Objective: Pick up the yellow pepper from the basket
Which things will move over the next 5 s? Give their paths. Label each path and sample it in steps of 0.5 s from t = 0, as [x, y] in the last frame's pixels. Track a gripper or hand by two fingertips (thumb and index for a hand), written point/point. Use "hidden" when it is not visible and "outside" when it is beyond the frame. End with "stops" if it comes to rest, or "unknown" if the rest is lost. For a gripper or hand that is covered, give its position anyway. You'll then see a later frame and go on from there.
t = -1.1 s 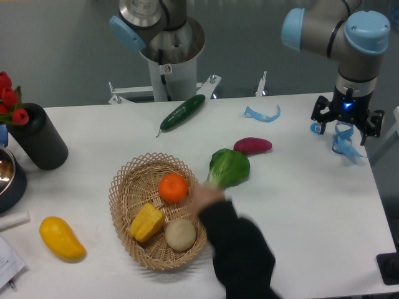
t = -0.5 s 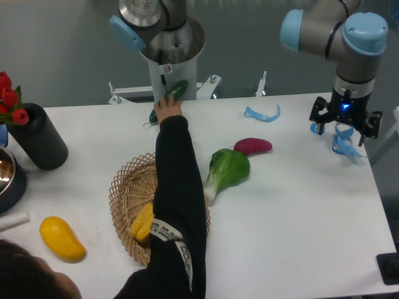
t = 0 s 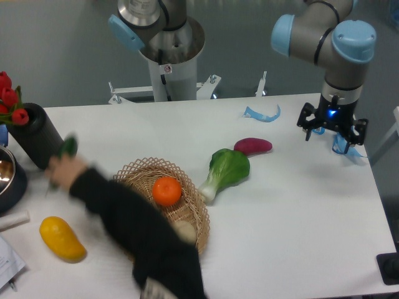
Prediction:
green cucumber: [62, 163] [94, 232] [96, 238] stops
human hand: [46, 174]/[52, 158] [80, 251]/[90, 232] outside outside outside outside outside outside outside outside outside
gripper: [347, 149]/[312, 138] [319, 165]/[284, 154] [278, 181]/[242, 170] [212, 195]/[177, 183] [180, 211]/[146, 197] [156, 230]/[124, 215] [150, 229]/[119, 214] [150, 231]/[120, 216] [153, 232]/[123, 217] [157, 234]/[127, 219] [157, 234]/[126, 219]

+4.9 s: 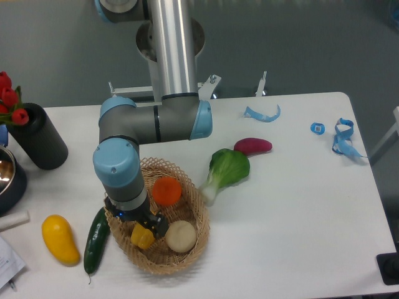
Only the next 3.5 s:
yellow pepper: [146, 230] [146, 230] [146, 230] [149, 229] [166, 226] [199, 219] [239, 207] [274, 192]
gripper: [156, 234]/[126, 219] [157, 236]/[127, 221] [158, 233]/[132, 220] [160, 227]/[142, 219] [175, 225]/[156, 218] [209, 218]/[188, 212] [251, 206]/[229, 201] [287, 190]/[265, 185]

